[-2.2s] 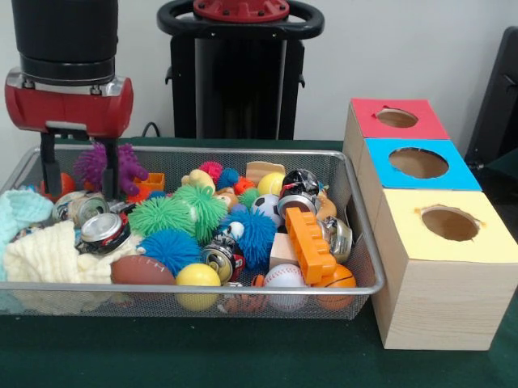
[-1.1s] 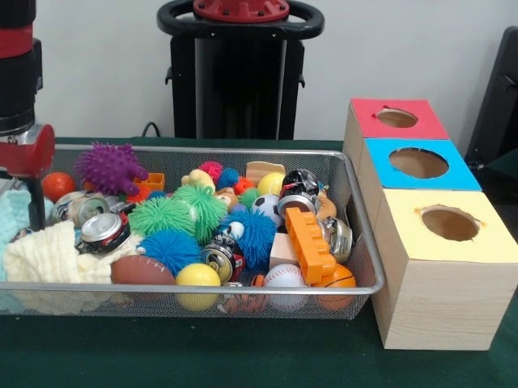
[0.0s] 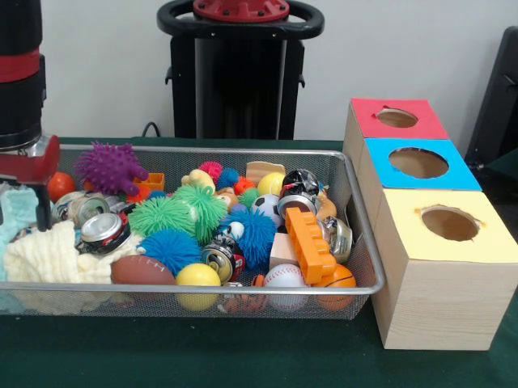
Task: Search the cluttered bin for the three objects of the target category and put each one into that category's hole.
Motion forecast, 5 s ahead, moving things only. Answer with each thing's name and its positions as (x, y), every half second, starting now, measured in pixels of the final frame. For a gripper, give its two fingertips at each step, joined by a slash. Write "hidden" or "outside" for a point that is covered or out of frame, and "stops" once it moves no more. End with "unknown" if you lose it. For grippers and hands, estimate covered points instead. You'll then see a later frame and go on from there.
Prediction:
mint green cloth: (13, 230) (14, 230) (15, 229) (15, 229) (14, 233) (11, 240) (13, 247) (15, 248) (26, 237) (47, 218) (91, 189)
clear plastic bottle with blue label: hidden hidden hidden hidden (39, 207) (39, 211) (39, 215) hidden hidden (50, 196) hidden
purple spiky toy: (111, 169) (111, 169) (111, 169) (113, 168) (114, 167) (116, 165) (119, 164) (120, 164) (121, 165) (121, 166) (115, 167)
gripper: (33, 228)/outside (23, 217)/outside (33, 211)/(1, 209) (59, 211)/(30, 211) (58, 218)/(28, 218) (50, 230)/(20, 230) (47, 240)/(40, 240) (44, 240)/(44, 240) (63, 221)/(63, 221) (107, 198)/(107, 198) (185, 200)/(185, 200)

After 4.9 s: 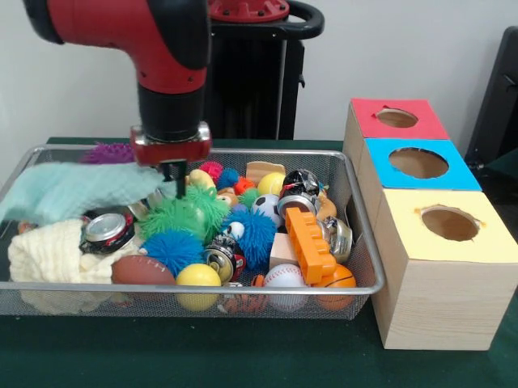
mint green cloth: (81, 189) (132, 188) (142, 189) (172, 191) (206, 197) (209, 200) (195, 199) (185, 196) (196, 196) stops
crushed black can: (299, 194) (299, 194) (300, 194) (311, 194) (327, 192) (332, 186) (329, 178) stops
gripper: (174, 197)/(174, 197) (229, 219)/(229, 219) (237, 220)/(237, 220) (282, 219)/(282, 219) (326, 210)/(326, 210) (303, 207)/(303, 207) (292, 209)/(266, 207) (267, 176)/(241, 173) (232, 116)/(206, 113) (179, 148)/(151, 144) (95, 203)/(66, 198)

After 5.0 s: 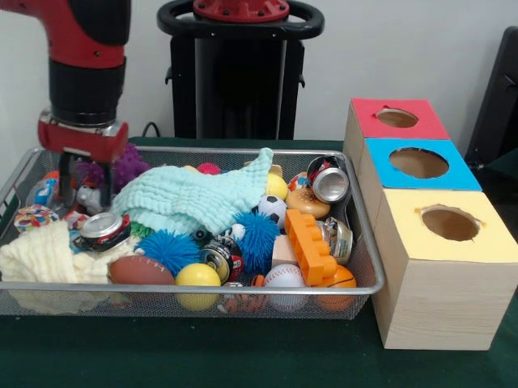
gripper: (99, 202)/(69, 197) (50, 206)/(21, 199) (21, 205)/outside (20, 213)/outside (26, 206)/outside (52, 182)/(25, 177) (74, 182)/(48, 179) (74, 205)/(49, 202) (77, 210)/(51, 208) (76, 211)/(51, 209) (73, 214)/(62, 213)

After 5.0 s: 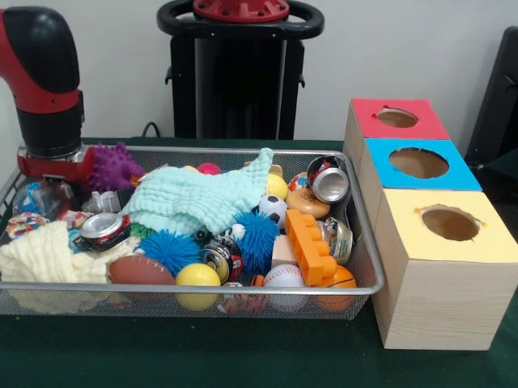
clear plastic bottle with blue label: (42, 200) (31, 208) (8, 211) (25, 222) (50, 224) (50, 224) (50, 224) (46, 223) (42, 221) stops
crushed red and black can: (104, 231) (104, 231) (104, 231) (104, 231) (104, 231) (104, 231) (104, 231) (99, 234) stops
gripper: (73, 214)/(62, 213) (61, 211)/(49, 210) (34, 200)/(22, 198) (50, 200)/(21, 196) (86, 207)/(60, 205) (88, 208)/(61, 208) (74, 215)/(47, 214) (68, 235)/(39, 233) (56, 248)/(27, 246) (53, 233)/(26, 230) (50, 213)/(23, 209)

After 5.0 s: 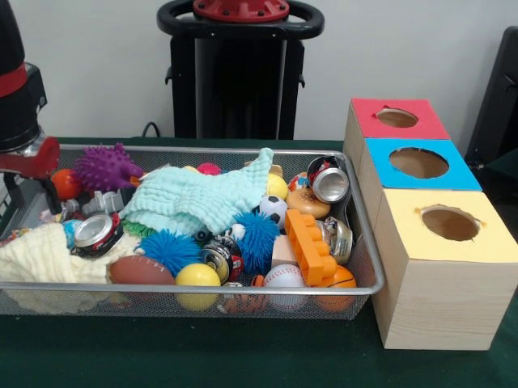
clear plastic bottle with blue label: (42, 221) (42, 221) (42, 221) (43, 217) (47, 213) (53, 212) (53, 212) (54, 213) (56, 216) (56, 216) (55, 212)
gripper: (50, 213)/(23, 209) (43, 209)/(15, 205) (50, 213)/(24, 210) (57, 216)/(32, 213) (64, 218)/(39, 215) (69, 219)/(44, 217) (68, 222)/(44, 220) (68, 228)/(45, 226) (61, 233)/(50, 232) (61, 231)/(49, 230) (60, 228)/(49, 227)

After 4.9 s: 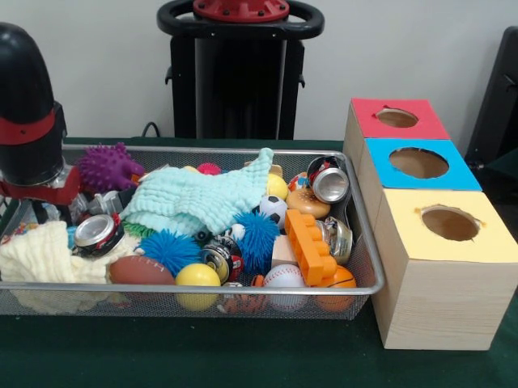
clear plastic bottle with blue label: (56, 214) (52, 201) (50, 212) (50, 212) (50, 212) (50, 212) (47, 212) (44, 213) (41, 213) (36, 212) (29, 211)
gripper: (61, 230)/(49, 229) (52, 208)/(47, 208) (33, 176)/(33, 176) (29, 170)/(29, 170) (54, 177)/(38, 175) (75, 187)/(47, 184) (88, 206)/(61, 204) (102, 221)/(76, 220) (103, 226)/(77, 225) (93, 225)/(68, 223) (69, 217)/(43, 214)

